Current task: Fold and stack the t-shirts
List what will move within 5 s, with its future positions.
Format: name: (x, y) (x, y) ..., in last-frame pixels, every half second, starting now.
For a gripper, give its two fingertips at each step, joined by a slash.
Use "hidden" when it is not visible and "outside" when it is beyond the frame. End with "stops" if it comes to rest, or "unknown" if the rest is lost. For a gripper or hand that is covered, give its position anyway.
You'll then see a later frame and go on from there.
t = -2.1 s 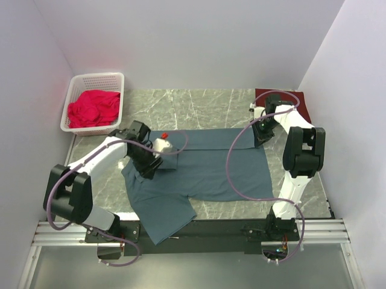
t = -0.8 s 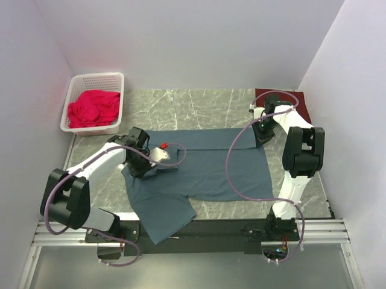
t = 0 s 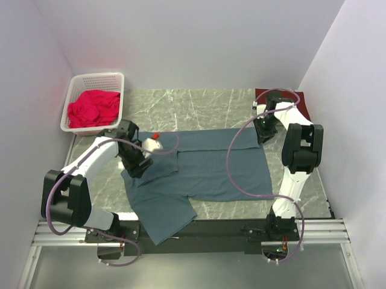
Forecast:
robot's left gripper: (136, 166)/(141, 177) (125, 143)/(134, 147) (125, 136)/(133, 138) (128, 132)/(138, 133) (128, 134)/(138, 135) (131, 133)/(136, 134) (129, 130)/(129, 130) (131, 124)/(135, 125) (126, 126)/(139, 128) (124, 130)/(141, 132) (128, 137)/(144, 138)
robot's right gripper: (259, 144)/(262, 143) (258, 146)/(258, 146) (260, 143)/(260, 143) (258, 144)/(262, 143) (258, 126)/(263, 125) (256, 130)/(259, 130) (262, 130)/(262, 130) (255, 122)/(259, 122) (252, 137)/(256, 137) (254, 140)/(256, 140) (254, 140)/(255, 141)

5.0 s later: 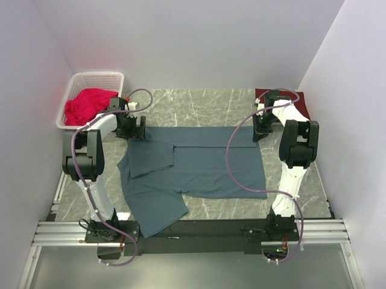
blue-grey t-shirt: (187, 170) (187, 170) (187, 170) (187, 170) (187, 170) (187, 170) (188, 168) (189, 151) stops
robot's left gripper: (128, 138)/(145, 139) (128, 138)/(145, 139) (128, 138)/(144, 139) (127, 138)/(143, 139) (127, 138)/(143, 138) (133, 131)/(143, 132) (138, 139)/(143, 140) (136, 123)/(151, 126) (132, 138)/(145, 151) (132, 167)/(139, 178) (135, 178)/(139, 189)
robot's right gripper: (254, 141)/(255, 141) (253, 141)/(257, 142) (255, 144)/(255, 144) (257, 143)/(257, 143) (257, 143)/(258, 143) (247, 136)/(248, 136) (245, 135)/(245, 135) (240, 122)/(248, 120) (249, 153)/(258, 147) (255, 177)/(257, 173) (256, 177)/(258, 174)

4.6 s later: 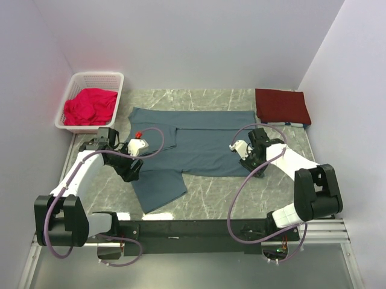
blue-grey t-shirt: (189, 151) (189, 151) (189, 151) (190, 150) (192, 146) (193, 143) (194, 141) stops
robot's left gripper: (131, 167)/(139, 178) (136, 180)/(141, 192) (139, 182)/(141, 189) (137, 189)/(137, 189) (133, 175)/(133, 175) (138, 146)/(138, 146) (142, 138)/(142, 138) (143, 134)/(143, 134) (135, 131)/(140, 137) (127, 157)/(134, 161) (129, 157)/(135, 160)
robot's right gripper: (255, 176)/(257, 172) (257, 177)/(258, 174) (258, 175)/(258, 175) (260, 175)/(260, 175) (266, 168)/(266, 168) (263, 147)/(263, 147) (259, 141)/(259, 141) (260, 138)/(260, 138) (262, 137)/(268, 133) (261, 154)/(267, 154) (259, 152)/(265, 152)

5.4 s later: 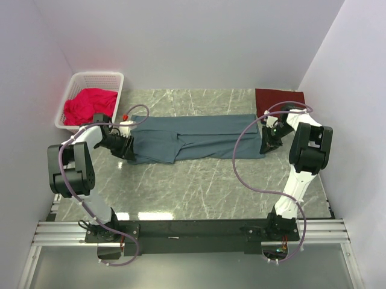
blue-grey t-shirt: (194, 139) (195, 139) (194, 147) (194, 151) stops
robot's left gripper: (131, 158)/(136, 160) (127, 157)/(127, 157) (124, 177)/(127, 178) (121, 161)/(127, 163) (122, 159)/(129, 161) (123, 160)/(129, 161) (124, 159)/(128, 161) (124, 163)/(129, 164) (129, 167)/(133, 168) stops
robot's right gripper: (261, 153)/(261, 153) (266, 153)/(266, 153) (265, 167)/(267, 167) (261, 147)/(265, 146) (254, 150)/(260, 148) (257, 150)/(257, 150) (260, 144)/(260, 144) (248, 141)/(252, 140) (190, 161)/(194, 160) (166, 179)/(173, 179) (166, 179)/(171, 180)

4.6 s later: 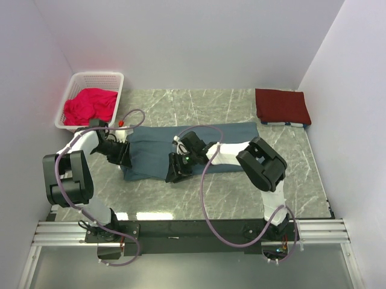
robot's left gripper: (129, 166)/(132, 166) (128, 165)/(133, 166) (129, 165)/(133, 166) (128, 166)/(132, 167) (130, 166)/(130, 166) (131, 144)/(131, 144) (136, 135)/(136, 135) (140, 131)/(140, 131) (140, 129)/(140, 129) (127, 143)/(135, 144) (127, 161)/(134, 162)
robot's right gripper: (166, 181)/(173, 181) (166, 179)/(170, 179) (168, 179)/(168, 179) (168, 179)/(168, 179) (168, 177)/(168, 177) (171, 154)/(171, 154) (175, 147)/(175, 147) (177, 141)/(177, 141) (177, 143)/(177, 143) (190, 137)/(196, 139) (245, 152)/(250, 152)

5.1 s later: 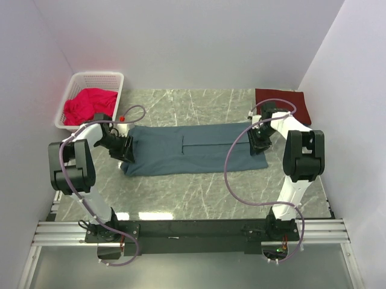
blue-grey t-shirt: (194, 149) (195, 149) (196, 149) (197, 149) (197, 150) (193, 150) (195, 155) (198, 159) (191, 168) (191, 167) (191, 164)
robot's left gripper: (128, 161)/(135, 161) (134, 158)/(134, 158) (129, 157)/(132, 157) (135, 155)/(137, 156) (138, 168)/(139, 168) (142, 121)/(147, 123) (151, 129)/(152, 130) (148, 136)/(149, 136) (163, 122)/(164, 122) (164, 111)/(171, 113) (170, 141)/(173, 141)
robot's right gripper: (251, 154)/(255, 154) (256, 159)/(260, 158) (258, 159)/(262, 158) (257, 150)/(258, 150) (254, 159)/(254, 159) (222, 188)/(222, 188) (235, 160)/(235, 160) (229, 178)/(229, 178) (202, 193)/(202, 193) (204, 134)/(204, 134) (195, 141)/(195, 141)

